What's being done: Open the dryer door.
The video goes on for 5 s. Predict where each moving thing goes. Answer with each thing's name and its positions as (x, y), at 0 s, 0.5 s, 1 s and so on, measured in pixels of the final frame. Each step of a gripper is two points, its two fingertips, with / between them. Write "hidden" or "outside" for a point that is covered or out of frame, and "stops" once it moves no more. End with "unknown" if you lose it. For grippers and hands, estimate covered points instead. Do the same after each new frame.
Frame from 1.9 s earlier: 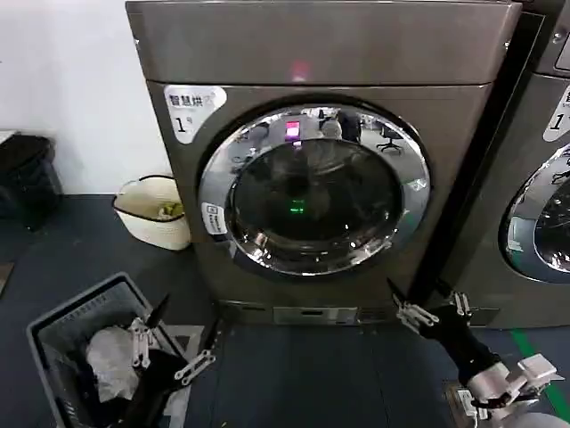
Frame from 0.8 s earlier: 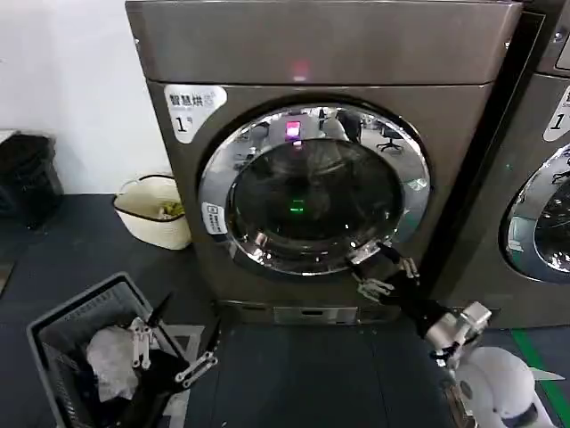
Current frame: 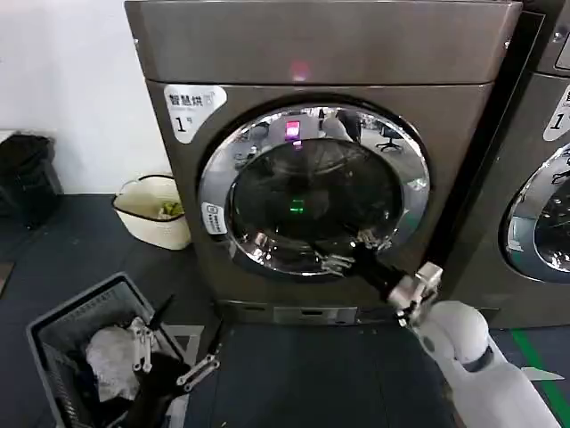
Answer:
round chrome-rimmed dryer door: (313, 189) (313, 189) (313, 189) (313, 189) (313, 189) (313, 189) (313, 189) (313, 191) (312, 193) (310, 198) (309, 207)
left gripper: (174, 294)/(222, 322) (172, 295)/(221, 323) (171, 295)/(219, 323) (170, 294)/(218, 322) (170, 293)/(218, 322) (169, 293)/(218, 321) (168, 293)/(217, 321) (164, 292)/(214, 319) (157, 290)/(208, 315) (141, 284)/(191, 306) (109, 273)/(160, 290)
right gripper: (310, 243)/(343, 224) (286, 235)/(318, 214) (266, 232)/(298, 209) (249, 228)/(281, 205) (234, 227)/(266, 203) (219, 226)/(251, 203) (206, 225)/(238, 202) (199, 231)/(230, 205) (195, 243)/(225, 210) (194, 259)/(224, 221) (197, 282)/(227, 242)

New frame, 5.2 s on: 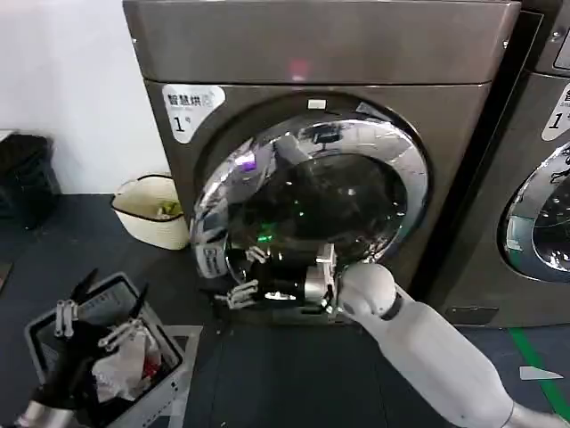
round chrome-rimmed dryer door: (309, 210) (314, 223) (319, 236) (330, 250) (350, 265) (370, 281) (404, 289) (447, 292) (490, 295) (519, 283) (530, 251)
left gripper: (96, 268)/(147, 284) (130, 262)/(176, 282) (165, 255)/(205, 281) (202, 250)/(238, 282) (244, 250)/(276, 285) (286, 249)/(314, 289) (327, 249)/(354, 291) (368, 249)/(394, 291) (409, 249)/(434, 291) (442, 244)/(469, 287) (460, 241)/(486, 283)
right gripper: (199, 291)/(228, 251) (218, 317)/(244, 270) (237, 344)/(260, 290) (248, 359)/(270, 301) outside outside outside outside outside outside outside

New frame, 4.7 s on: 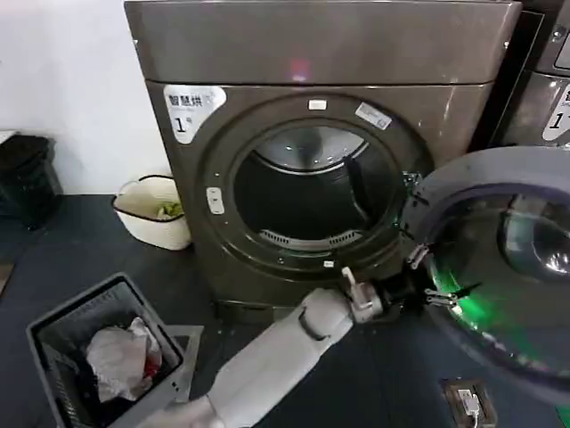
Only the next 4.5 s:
round chrome-rimmed dryer door: (527, 275) (532, 235) (532, 244) (532, 249) stops
left gripper: (454, 241)/(482, 284) (463, 241)/(489, 283) (427, 261)/(453, 304) (357, 278)/(385, 317) (238, 290)/(270, 317) (142, 305)/(183, 313) (135, 313)/(134, 338) (130, 318)/(121, 346) (125, 322)/(117, 350) (119, 326)/(112, 354)

